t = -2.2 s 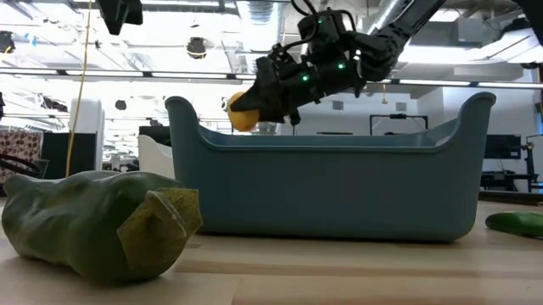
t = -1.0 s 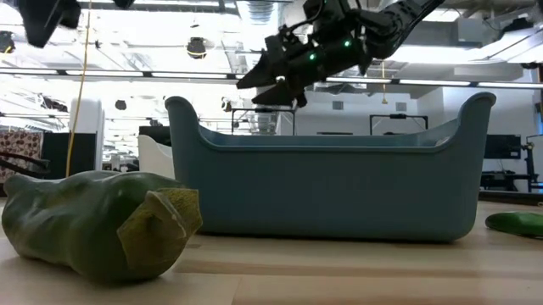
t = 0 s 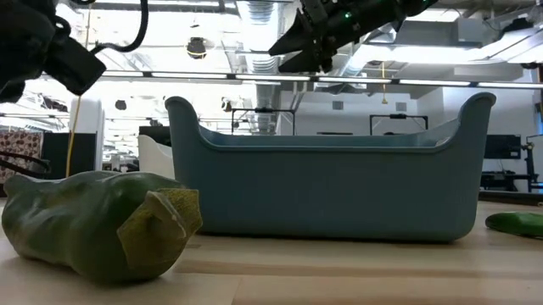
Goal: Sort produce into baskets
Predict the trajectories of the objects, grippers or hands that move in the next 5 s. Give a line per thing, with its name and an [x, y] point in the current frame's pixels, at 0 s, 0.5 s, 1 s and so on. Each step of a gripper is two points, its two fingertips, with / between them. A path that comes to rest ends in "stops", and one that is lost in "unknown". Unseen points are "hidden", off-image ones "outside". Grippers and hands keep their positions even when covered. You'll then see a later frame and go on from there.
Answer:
white garlic bulb: hidden hidden hidden hidden hidden hidden hidden [41, 61] [195, 69] [319, 75] hidden
robot's left gripper: outside outside outside outside outside outside outside [55, 82]/[44, 44] [275, 49]/[280, 29] [331, 94]/[340, 80] [345, 116]/[358, 101]
robot's right gripper: [271, 54]/[280, 70] [271, 56]/[281, 72] [272, 58]/[282, 74] [272, 58]/[282, 74] [272, 58]/[282, 74] [272, 58]/[282, 74] [277, 52]/[286, 69] [333, 40]/[334, 57] [395, 35]/[393, 60] [426, 31]/[422, 64] [512, 83]/[498, 100]

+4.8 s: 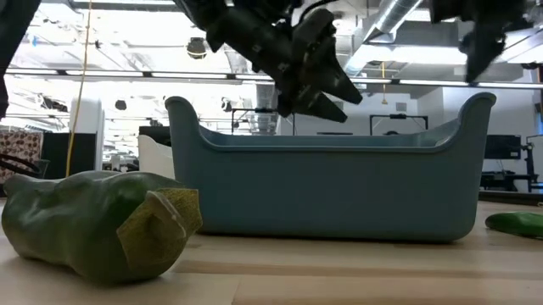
robot's right gripper: [474, 59]/[469, 83] outside/[533, 125] outside outside outside outside outside outside outside outside outside

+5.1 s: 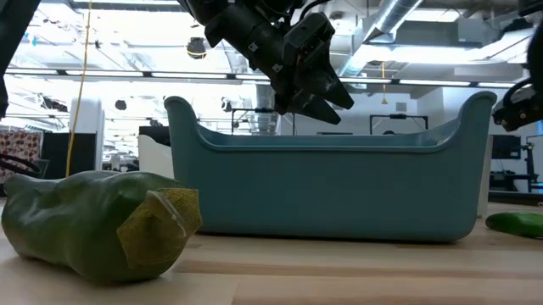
cream garlic bulb: hidden hidden hidden [509, 190] [481, 193] hidden hidden hidden hidden [474, 194] [478, 181]
robot's left gripper: [339, 122]/[351, 108] [340, 121]/[351, 108] [340, 121]/[351, 108] [340, 121]/[350, 108] [340, 121]/[351, 108] [334, 95]/[340, 76] [300, 67]/[303, 52] [294, 68]/[296, 53] [294, 68]/[296, 53] [294, 68]/[296, 53] [291, 73]/[293, 60]
robot's right gripper: outside outside outside outside outside [487, 131]/[500, 128] [471, 148]/[468, 146] [483, 151]/[477, 151] [481, 185]/[477, 181] [474, 202]/[473, 196] [478, 200]/[477, 196]

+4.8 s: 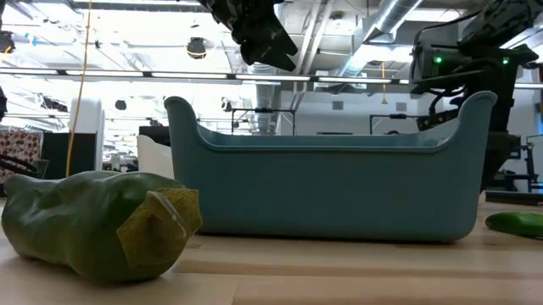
cream garlic bulb: [473, 194] [487, 161] [435, 97] [400, 88] hidden hidden hidden hidden hidden hidden hidden
blue plastic basket: [329, 180] [329, 180] [329, 180] [329, 180] [329, 180] [333, 178] [341, 178] [350, 180] stops
robot's left gripper: [293, 69]/[295, 56] [281, 74]/[282, 62] [225, 67]/[224, 50] [201, 32]/outside outside [173, 87]/[117, 59] [149, 120]/[79, 93] [116, 115]/[22, 83] [100, 173]/[9, 173] [105, 210]/[5, 222] [91, 212]/[37, 219]
robot's right gripper: [469, 200]/[469, 196] [493, 173]/[491, 171] [444, 92]/[443, 100] [395, 77]/[392, 90] [405, 126]/[398, 136] [416, 119]/[410, 131] [433, 45]/[419, 70] [445, 21]/[426, 51] outside/[433, 16] outside outside

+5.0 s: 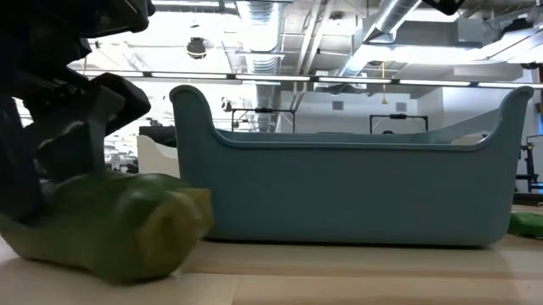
green zucchini: [106, 226] hidden hidden [348, 69] [352, 105] hidden hidden hidden hidden hidden hidden
red chili pepper: hidden hidden hidden hidden hidden hidden hidden hidden hidden [502, 56] [392, 77]
robot's left gripper: [91, 212]/[37, 219] outside outside [326, 81]/[328, 81] [341, 123]/[346, 121] [339, 110]/[346, 109] [341, 108]/[348, 106] [343, 107]/[350, 105] [336, 95]/[342, 93] [277, 47]/[274, 38] [192, 34]/[177, 15]
robot's right gripper: outside outside outside outside/[494, 11] outside/[520, 59] outside outside outside outside [511, 66]/[504, 69] [385, 82]/[384, 83]

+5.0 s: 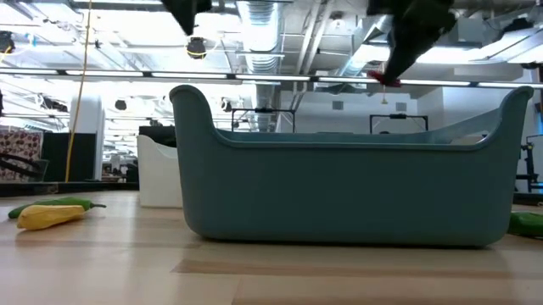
green chili pepper: [54, 207] [54, 207] [54, 207] [54, 207] [58, 206] [134, 158] [220, 103] [301, 52] hidden hidden hidden
robot's left gripper: [188, 36]/[173, 17] [116, 102]/[93, 90] [87, 177]/[65, 174] [86, 209]/[69, 214] [80, 213]/[72, 215] [88, 145]/[81, 138] [302, 26]/[302, 22] [307, 51]/[309, 49] [324, 103]/[330, 102] [322, 108]/[329, 108] [321, 110]/[328, 110]
robot's right gripper: [384, 85]/[383, 85] [374, 129]/[373, 125] [384, 132]/[383, 128] [384, 111]/[383, 109] [394, 99]/[391, 99] [414, 90]/[409, 93] [436, 77]/[433, 85] [493, 62]/[489, 77] [526, 42]/[521, 64] outside outside

